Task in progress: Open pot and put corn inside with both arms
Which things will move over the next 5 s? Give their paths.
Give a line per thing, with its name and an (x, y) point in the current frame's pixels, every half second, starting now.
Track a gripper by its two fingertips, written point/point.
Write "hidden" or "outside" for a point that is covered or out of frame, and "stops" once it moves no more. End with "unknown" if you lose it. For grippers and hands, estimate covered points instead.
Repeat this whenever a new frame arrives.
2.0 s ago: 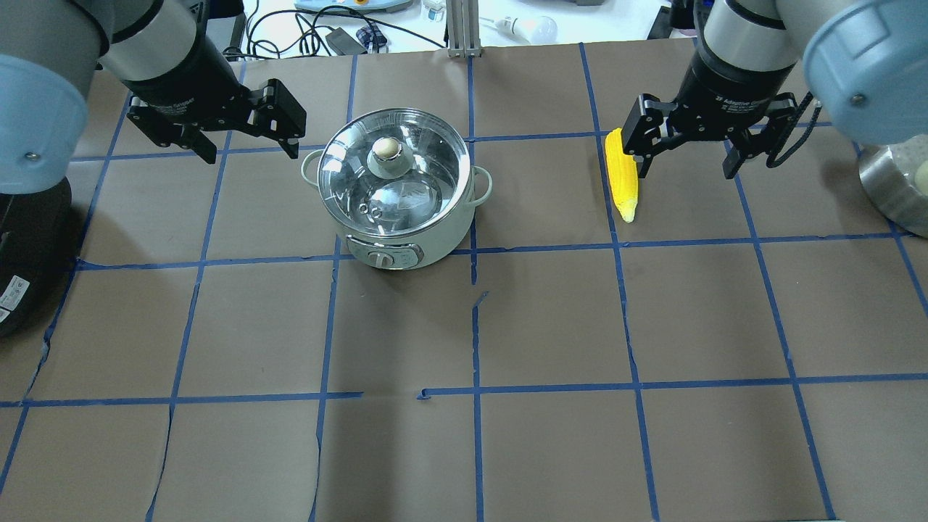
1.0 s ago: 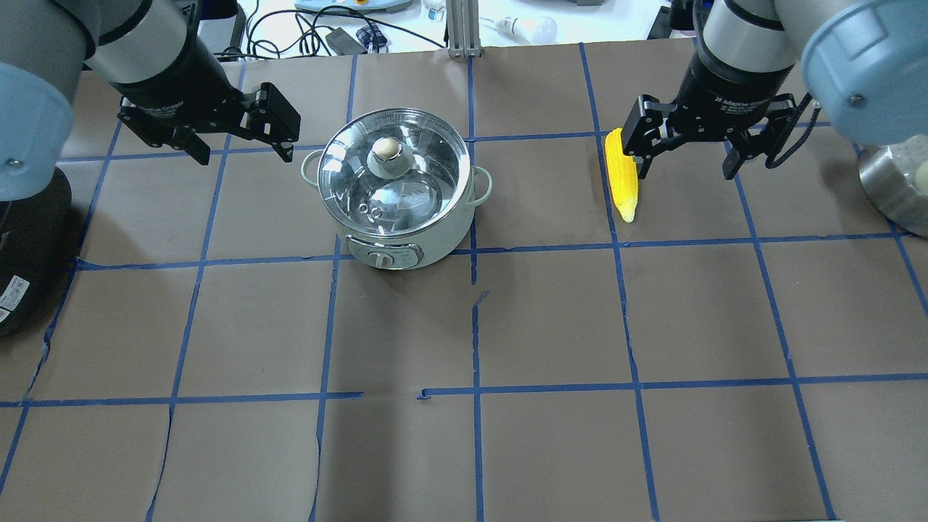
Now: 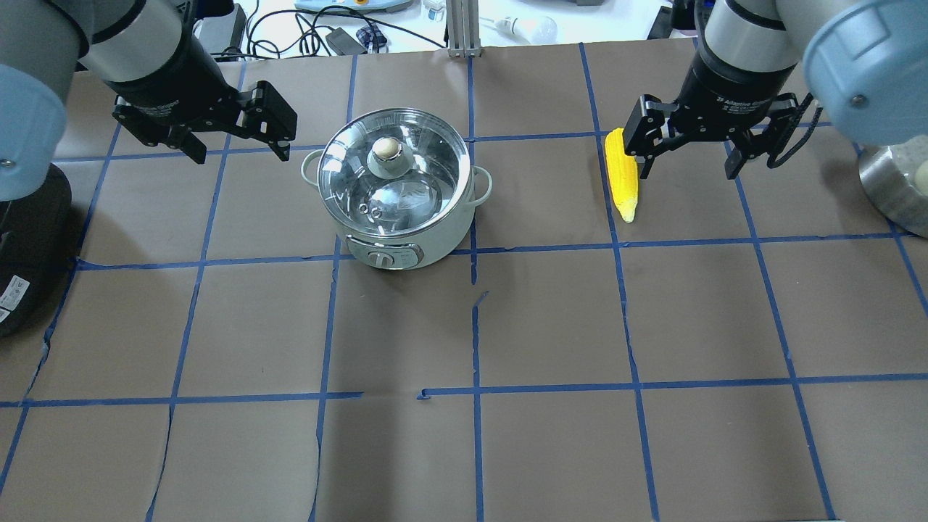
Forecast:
glass pot lid: (393, 171) (393, 171) (393, 171) (393, 171) (393, 171) (393, 171) (392, 170) (386, 162) (381, 154) (312, 136) (217, 172)
yellow corn cob: (622, 174) (622, 174) (622, 174) (622, 174) (622, 174) (622, 174) (623, 172) (628, 162) (633, 152) (616, 132) (506, 117)
robot's left gripper: (207, 157)/(284, 154) (196, 156)/(271, 153) (210, 142)/(278, 139) (277, 113)/(336, 108) (335, 117)/(391, 111) (355, 140)/(410, 137) (364, 156)/(408, 154) (372, 156)/(401, 154) (367, 146)/(398, 144) (294, 116)/(325, 114) (191, 147)/(220, 146)
robot's right gripper: (646, 172)/(725, 173) (645, 169)/(724, 170) (643, 153)/(718, 156) (621, 150)/(683, 152) (604, 147)/(656, 149) (597, 156)/(645, 158) (601, 162)/(647, 164) (611, 161)/(633, 161) (619, 137)/(642, 138) (607, 115)/(623, 115) (505, 95)/(509, 95)

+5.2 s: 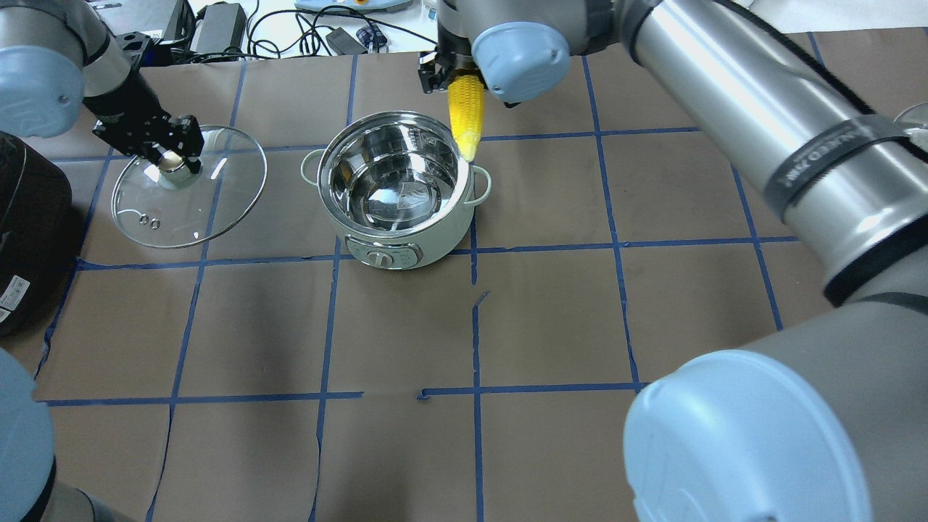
glass pot lid: (188, 187) (175, 228) (193, 247) (202, 251) stops
yellow corn cob: (465, 113) (411, 140) (403, 163) (407, 184) stops
robot's left gripper: (169, 167)/(198, 167) (152, 213)/(178, 215) (173, 233)/(199, 235) (181, 238)/(206, 241) (168, 225)/(212, 230) (166, 175)/(221, 180) (197, 165)/(270, 163) (220, 187)/(298, 188) (205, 159)/(285, 158) (180, 147)/(260, 142) (174, 150)/(255, 144)
robot's right gripper: (466, 97)/(470, 97) (412, 123)/(416, 123) (389, 135)/(416, 135) (375, 131)/(430, 132) (406, 131)/(466, 133) (501, 135)/(569, 141) (598, 141)/(669, 138) (658, 120)/(733, 112) (637, 134)/(714, 131) (638, 162)/(714, 160) (655, 165)/(734, 160)

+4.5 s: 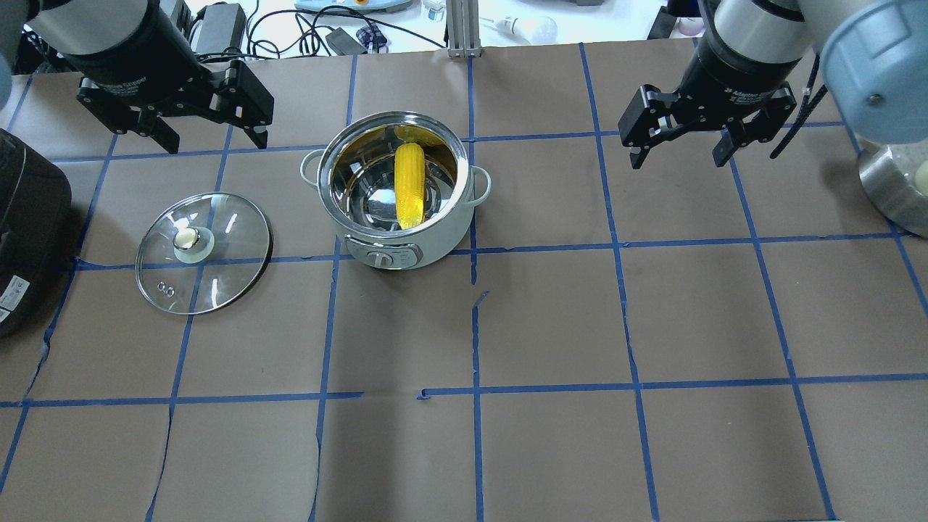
robot's right gripper: (637, 161)/(714, 160) (655, 164)/(733, 159) stops

